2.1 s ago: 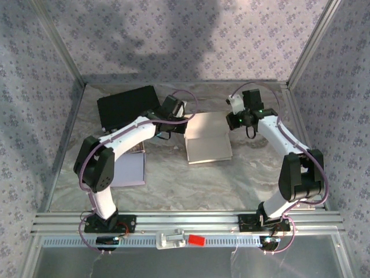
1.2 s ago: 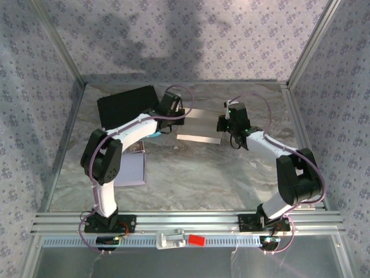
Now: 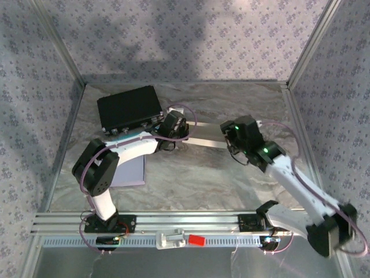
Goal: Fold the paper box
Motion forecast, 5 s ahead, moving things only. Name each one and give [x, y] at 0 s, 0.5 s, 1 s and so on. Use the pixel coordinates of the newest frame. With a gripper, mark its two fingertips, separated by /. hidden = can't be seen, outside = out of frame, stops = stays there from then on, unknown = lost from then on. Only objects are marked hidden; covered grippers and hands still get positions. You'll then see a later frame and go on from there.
cream paper box: [205, 136] [205, 136] [205, 136] [205, 136] [205, 141] [205, 146] [207, 149] [210, 150] stops
robot's left gripper: [184, 129]/[184, 129] [184, 130]/[184, 130] [184, 130]/[184, 130] [184, 130]/[184, 130] [177, 152]/[183, 151] [178, 149]/[183, 147] [184, 151]/[190, 149] [188, 152]/[191, 152] [189, 151]/[191, 150] stops
robot's right gripper: [223, 127]/[227, 138] [209, 116]/[210, 124] [212, 121]/[213, 131] [212, 125]/[212, 125] [215, 145]/[215, 145] [218, 155]/[218, 155] [220, 159]/[221, 161] [220, 153]/[228, 160] [231, 149]/[240, 151] [229, 148]/[234, 148] [228, 147]/[231, 148]

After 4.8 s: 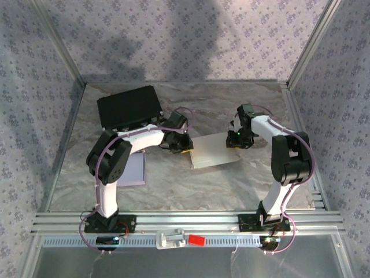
cream paper box: [214, 151] [209, 152] [209, 152] [207, 148] [205, 144] [204, 142] [204, 148] [205, 154] [204, 156] [202, 156] [199, 155]
robot's left gripper: [188, 150]/[191, 149] [184, 151]/[188, 149] [186, 150]/[187, 149] [183, 148]/[183, 148] [177, 146]/[180, 145] [191, 142]/[195, 147] [191, 148]/[195, 159] [192, 152]/[195, 160] [194, 154]/[196, 160] [192, 154]/[194, 160] [187, 154]/[189, 159]
robot's right gripper: [229, 147]/[233, 148] [226, 149]/[230, 150] [226, 144]/[236, 148] [215, 143]/[224, 148] [210, 139]/[215, 145] [215, 134]/[217, 139] [215, 143]/[217, 148] [215, 149]/[218, 156] [224, 145]/[228, 158] [229, 140]/[237, 141] [225, 142]/[232, 139]

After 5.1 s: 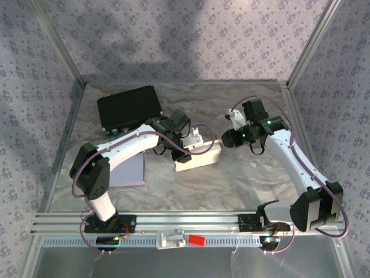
robot's left gripper: [187, 154]/[189, 159] [187, 154]/[189, 159] [187, 154]/[189, 159] [187, 154]/[189, 159] [186, 154]/[188, 159] [187, 153]/[189, 158] [186, 151]/[189, 157] [181, 144]/[187, 151] [178, 144]/[186, 155] [168, 133]/[181, 143] [159, 153]/[170, 156]
robot's right gripper: [224, 141]/[230, 138] [220, 143]/[226, 139] [221, 143]/[224, 141] [221, 141]/[221, 141] [221, 142]/[221, 142] [221, 141]/[221, 141] [221, 144]/[222, 144] [220, 145]/[220, 145] [218, 145]/[218, 145] stops

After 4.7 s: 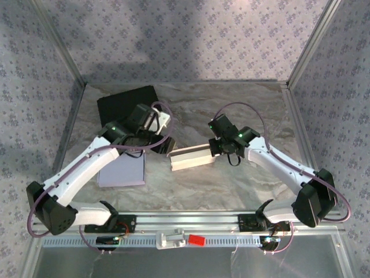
robot's left gripper: [160, 139]/[172, 145] [170, 155]/[182, 164] [177, 146]/[186, 162] [180, 149]/[185, 157] [182, 148]/[185, 153] [174, 142]/[184, 152] [157, 144]/[166, 147] [164, 144]/[171, 147] [165, 146]/[170, 148] stops

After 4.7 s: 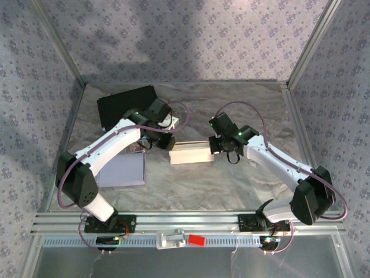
robot's left gripper: [166, 145]/[171, 146] [167, 145]/[170, 146] [168, 146]/[169, 146] [169, 146]/[169, 146] [168, 147]/[168, 147] [169, 147]/[169, 147] [169, 147]/[169, 147] [168, 148]/[168, 148] [168, 149]/[168, 149] [168, 152]/[168, 152] [168, 152]/[168, 152]

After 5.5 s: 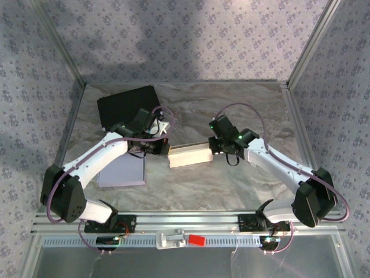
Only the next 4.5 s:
robot's left gripper: [168, 152]/[168, 152] [168, 151]/[168, 151] [169, 152]/[169, 152] [168, 151]/[169, 152] [155, 147]/[163, 143] [162, 147]/[169, 144] [165, 149]/[169, 147] [165, 151]/[168, 149] [166, 155]/[169, 154] [162, 157]/[168, 154]
robot's right gripper: [214, 145]/[217, 144] [214, 141]/[224, 146] [211, 140]/[216, 152] [211, 142]/[214, 152] stops

